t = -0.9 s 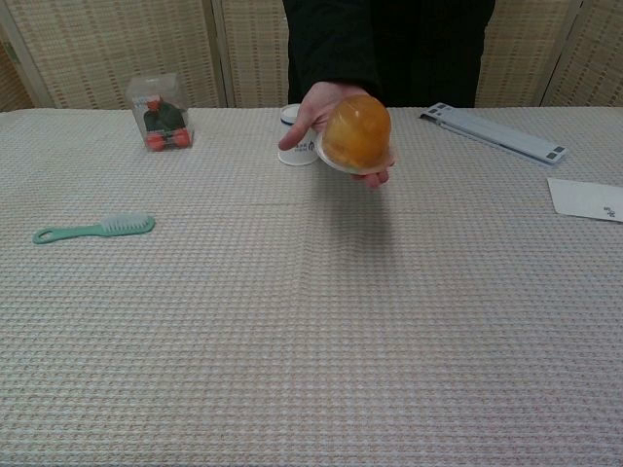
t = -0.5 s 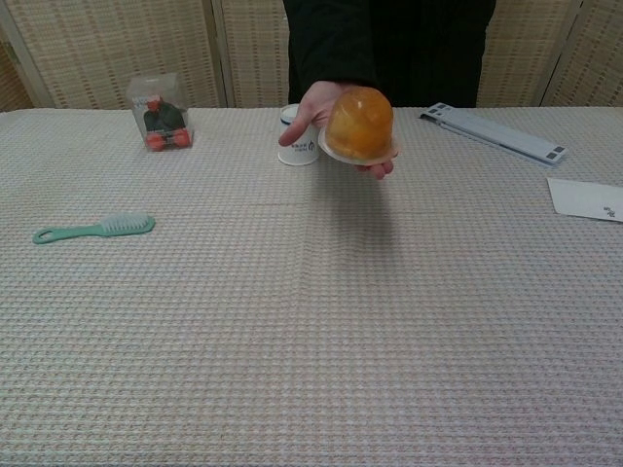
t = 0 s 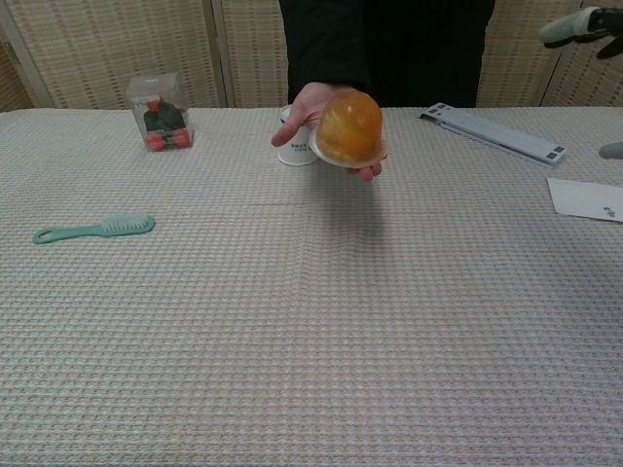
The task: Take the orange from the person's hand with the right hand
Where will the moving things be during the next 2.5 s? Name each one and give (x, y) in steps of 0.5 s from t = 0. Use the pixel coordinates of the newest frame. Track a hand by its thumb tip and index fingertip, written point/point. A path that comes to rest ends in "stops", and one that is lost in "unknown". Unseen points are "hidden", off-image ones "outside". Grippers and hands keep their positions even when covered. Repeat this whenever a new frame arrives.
orange jelly cup: (349, 129) (346, 123) (342, 122) (370, 84) (497, 143) (459, 196)
human hand on the left: (275, 142)/(352, 170) (272, 136)/(349, 164) (269, 137)/(345, 162) (261, 127)/(336, 148) (261, 123)/(332, 144) (257, 115)/(327, 135)
right robot hand: (602, 152)/(542, 35) (376, 137)/(317, 54) (346, 150)/(297, 86) (371, 99)/(336, 67) (499, 160)/(461, 129) (494, 187)/(447, 142)

